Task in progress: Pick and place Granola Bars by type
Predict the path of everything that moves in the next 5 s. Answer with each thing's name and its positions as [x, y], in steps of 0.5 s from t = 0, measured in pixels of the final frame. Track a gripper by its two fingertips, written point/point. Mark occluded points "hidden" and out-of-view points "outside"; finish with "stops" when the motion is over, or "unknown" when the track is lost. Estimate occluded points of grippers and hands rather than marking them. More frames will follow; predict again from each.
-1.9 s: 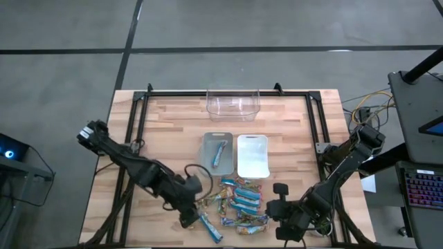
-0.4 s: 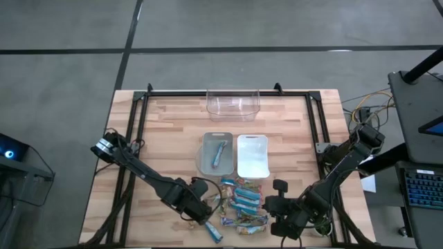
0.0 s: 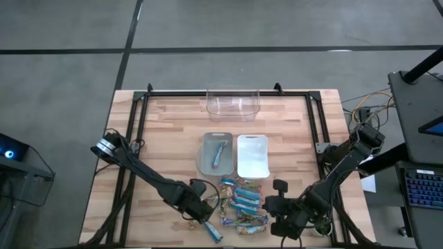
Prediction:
gold and blue granola bar: [196, 216] [196, 216] [196, 216] hidden hidden hidden [250, 144] [251, 144] [252, 145] [254, 148] [253, 150]
robot's left gripper: [195, 202]/[202, 207] [195, 206]/[202, 211] [195, 207]/[199, 210] [195, 207]/[196, 208] [204, 196]/[205, 197] [235, 165]/[236, 167] [254, 140]/[254, 142] [262, 134]/[262, 136] [257, 140]/[257, 141] stops

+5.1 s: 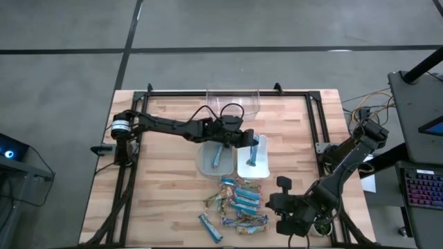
gold and blue granola bar: [253, 150] [249, 154] [245, 156] [242, 156] [248, 156] stops
robot's left gripper: [257, 143]/[258, 143] [248, 149]/[249, 149] [246, 148]/[248, 148] [244, 149]/[247, 148] [245, 146]/[249, 145] [248, 149]/[250, 149] [265, 169]/[265, 169] [249, 198]/[249, 199] [226, 202]/[226, 202] [208, 184]/[208, 184] [192, 174]/[192, 174]
robot's right gripper: [265, 205]/[265, 205] [265, 205]/[265, 205] [265, 204]/[265, 204] [265, 204]/[265, 204] [265, 204]/[265, 204] [265, 204]/[265, 204] [263, 207]/[263, 207] [262, 217]/[262, 217] [261, 219]/[261, 219] [261, 222]/[261, 222] [262, 228]/[262, 228]

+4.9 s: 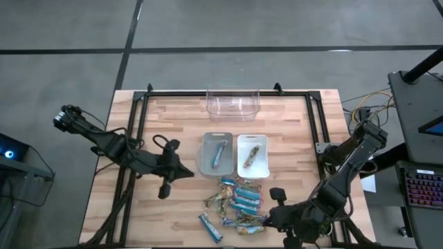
gold and blue granola bar: [251, 230] [251, 230] [251, 230] [251, 230] [251, 230] [251, 230] [252, 231] [251, 226] [248, 182] [251, 154] [257, 154]
robot's right gripper: [263, 225]/[263, 225] [262, 233]/[262, 233] [267, 238]/[264, 228] [260, 240]/[257, 228] [257, 238]/[255, 227] [257, 234]/[255, 224] [259, 232]/[258, 230] [255, 231]/[255, 230] [245, 182]/[245, 181] [253, 156]/[254, 156] [254, 158]/[255, 158]

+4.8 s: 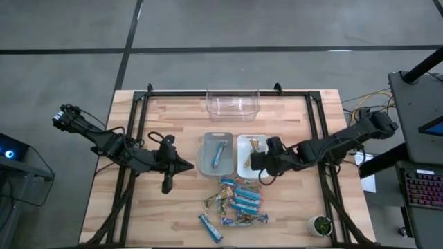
gold and blue granola bar: [257, 153] [258, 156] [259, 159] stops
robot's left gripper: [194, 167]/[194, 167] [194, 167]/[194, 167] [194, 167]/[194, 167] [194, 167]/[194, 167] [194, 167]/[194, 167] [194, 167]/[194, 167] [194, 167]/[194, 167] [194, 167]/[194, 167] [193, 167]/[193, 167] [193, 172]/[193, 172] [201, 199]/[201, 199]
robot's right gripper: [254, 158]/[255, 158] [255, 159]/[256, 159] [255, 159]/[258, 159] [254, 159]/[259, 159] [246, 173]/[248, 171] [249, 190]/[249, 190] [260, 205]/[260, 205] [261, 219]/[261, 219] [259, 228]/[259, 228] stops

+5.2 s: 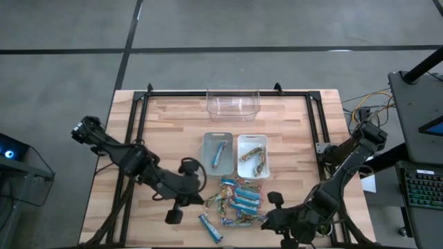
robot's left gripper: [203, 203]/[203, 203] [204, 206]/[203, 208] [206, 199]/[202, 212] [207, 209]/[202, 221] [210, 223]/[204, 234] [210, 226]/[203, 236] [210, 222]/[203, 231] [207, 219]/[201, 227] [208, 219]/[202, 227] [208, 218]/[202, 226] [209, 215]/[203, 223]

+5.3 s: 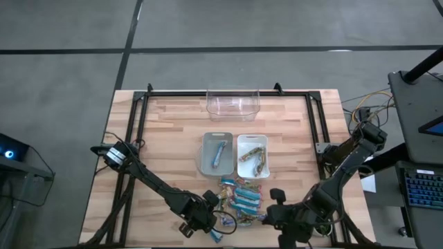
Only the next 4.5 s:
blue granola bar: [210, 228] [211, 226] [211, 225] [211, 224] [211, 223] [213, 225] [218, 213] [224, 180] [230, 146] [230, 114]
robot's left gripper: [209, 215]/[203, 223] [207, 219]/[201, 226] [207, 218]/[200, 225] [204, 221]/[201, 225] [204, 222]/[202, 224] [205, 223]/[203, 225] [210, 218]/[209, 220] [219, 196]/[218, 198] [221, 145]/[220, 147] [223, 119]/[224, 122]

